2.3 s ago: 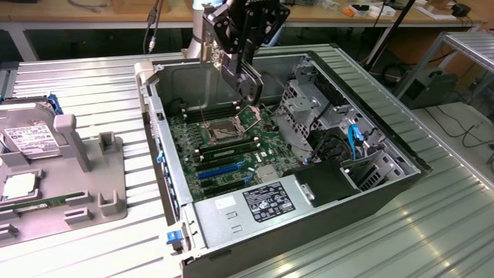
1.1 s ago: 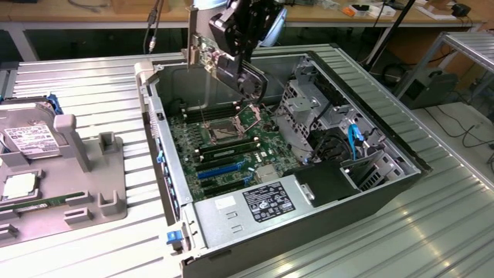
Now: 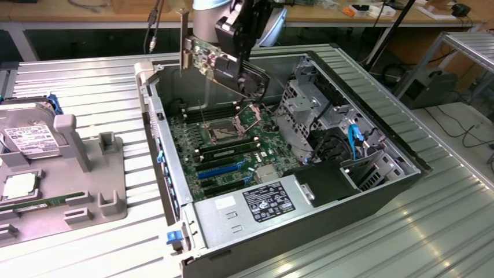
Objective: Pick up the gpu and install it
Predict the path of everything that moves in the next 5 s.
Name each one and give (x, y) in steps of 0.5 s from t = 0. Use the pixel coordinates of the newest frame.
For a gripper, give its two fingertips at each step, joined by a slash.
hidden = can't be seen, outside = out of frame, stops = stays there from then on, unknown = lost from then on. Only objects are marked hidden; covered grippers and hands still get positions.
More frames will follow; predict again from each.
green graphics card with black cooler: (223, 68) (222, 69) (221, 69) (220, 70) (219, 71) (218, 72) (218, 73) stops

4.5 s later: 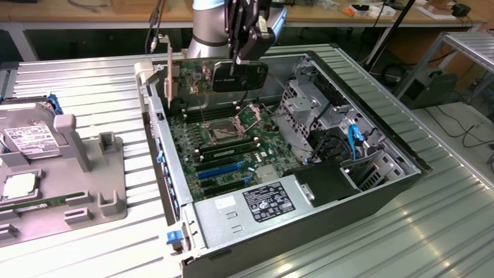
green graphics card with black cooler: (218, 76) (219, 76) (220, 76) (221, 76) (223, 76) (225, 76) (225, 76) (225, 78) (225, 79) (225, 81) (224, 84)
gripper: (233, 65)/(236, 71) (233, 65)/(236, 71) (233, 65)/(236, 72) (235, 65)/(239, 72) (239, 65)/(242, 71) (240, 65)/(244, 71) (240, 65)/(244, 72) (240, 67)/(243, 74) (240, 68)/(243, 74) (240, 69)/(243, 76) (239, 73)/(242, 79)

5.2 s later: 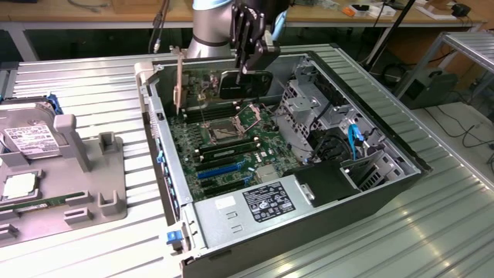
green graphics card with black cooler: (224, 86) (223, 89) (223, 93) (223, 94) (223, 96) (223, 97) (223, 100) (222, 103) (222, 106) (222, 108) (222, 111)
gripper: (239, 74)/(242, 80) (238, 77)/(241, 84) (238, 81)/(241, 87) (237, 84)/(240, 90) (237, 85)/(240, 91) (237, 86)/(241, 93) (237, 90)/(240, 96) (236, 95)/(239, 102) (236, 97)/(239, 104) (236, 98)/(238, 104) (235, 101)/(238, 108)

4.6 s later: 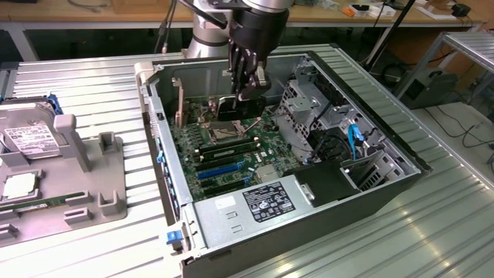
green graphics card with black cooler: (222, 109) (222, 112) (222, 115) (223, 118) (224, 121) (224, 122) (225, 123) (225, 124) (226, 126) stops
gripper: (235, 98)/(238, 105) (235, 102)/(238, 108) (235, 104)/(238, 111) (236, 107)/(238, 113) (237, 108)/(240, 115) (237, 109)/(241, 115) (238, 110)/(241, 117) (238, 112)/(241, 118) (239, 114)/(242, 121) stops

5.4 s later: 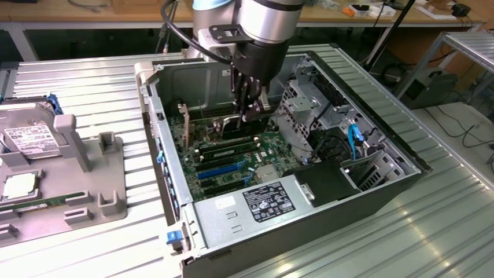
green graphics card with black cooler: (226, 130) (227, 132) (227, 133) (227, 134) (227, 136) (227, 137) (228, 138) (228, 141) (228, 142) (228, 146) (228, 149)
gripper: (239, 117)/(242, 124) (239, 120)/(242, 127) (238, 121)/(242, 128) (239, 122)/(242, 128) (240, 125)/(243, 132) (240, 127)/(244, 133) (240, 127)/(244, 134) (240, 129)/(243, 136) (240, 131)/(243, 138) (241, 135)/(244, 141) (241, 137)/(244, 144)

